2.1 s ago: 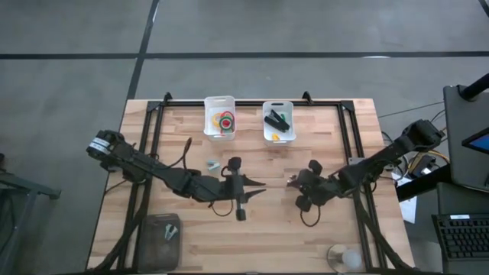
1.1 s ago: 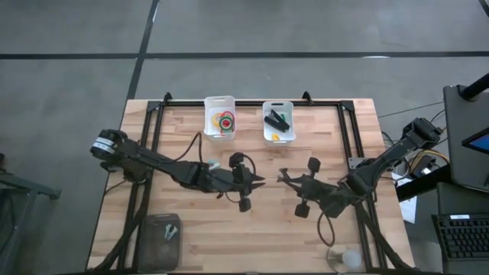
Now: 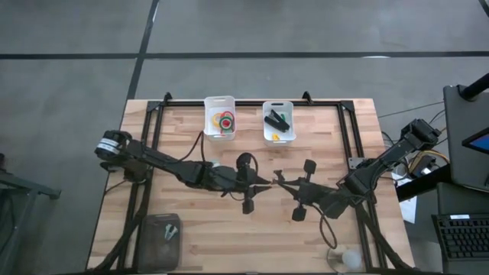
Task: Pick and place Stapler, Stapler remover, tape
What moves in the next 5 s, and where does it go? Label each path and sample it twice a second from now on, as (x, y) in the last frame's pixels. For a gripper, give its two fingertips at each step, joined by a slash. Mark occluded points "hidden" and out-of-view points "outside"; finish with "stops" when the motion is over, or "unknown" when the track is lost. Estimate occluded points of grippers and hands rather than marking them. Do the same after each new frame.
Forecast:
dark gray staple remover: (277, 176) (275, 177) (275, 177) (276, 178) hidden hidden hidden hidden hidden (170, 244) hidden
robot's left gripper: (270, 180)/(270, 184) (270, 178)/(271, 182) (271, 180)/(271, 181) (270, 181)/(270, 181) (270, 180)/(270, 180) (236, 219)/(236, 219) (188, 253)/(188, 253) (165, 238)/(165, 238) (166, 238)/(166, 238) (170, 230)/(174, 235) (194, 203)/(197, 210)
robot's right gripper: (279, 183)/(279, 183) (276, 184)/(276, 184) (276, 184)/(276, 184) (275, 190)/(276, 187) (281, 193)/(283, 182) (282, 194)/(285, 182) (280, 195)/(283, 184) stops

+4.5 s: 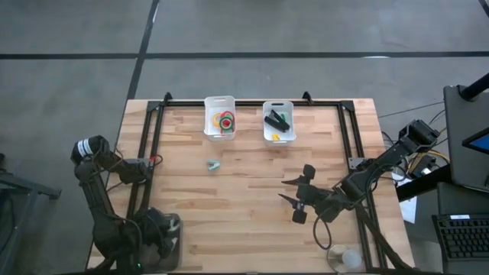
robot's left gripper: (170, 230)/(174, 235) (194, 203)/(197, 210) (209, 168)/(214, 171) (211, 166)/(214, 168) (214, 163)/(217, 166) (217, 164)/(218, 167) (214, 164)/(217, 169) (212, 162)/(215, 169) (213, 165)/(216, 170) (212, 167)/(213, 168) (212, 185)/(213, 186)
robot's right gripper: (279, 193)/(282, 183) (278, 193)/(281, 182) (280, 185)/(281, 179) (292, 174)/(292, 174) (300, 182)/(300, 181) (300, 179)/(300, 179) stops

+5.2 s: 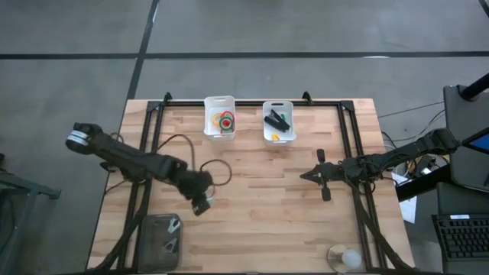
robot's left gripper: (207, 202)/(208, 205) (170, 232)/(171, 234) (173, 219)/(175, 223) (207, 187)/(208, 188) (211, 165)/(211, 165) (201, 165)/(201, 165) (195, 151)/(195, 151) stops

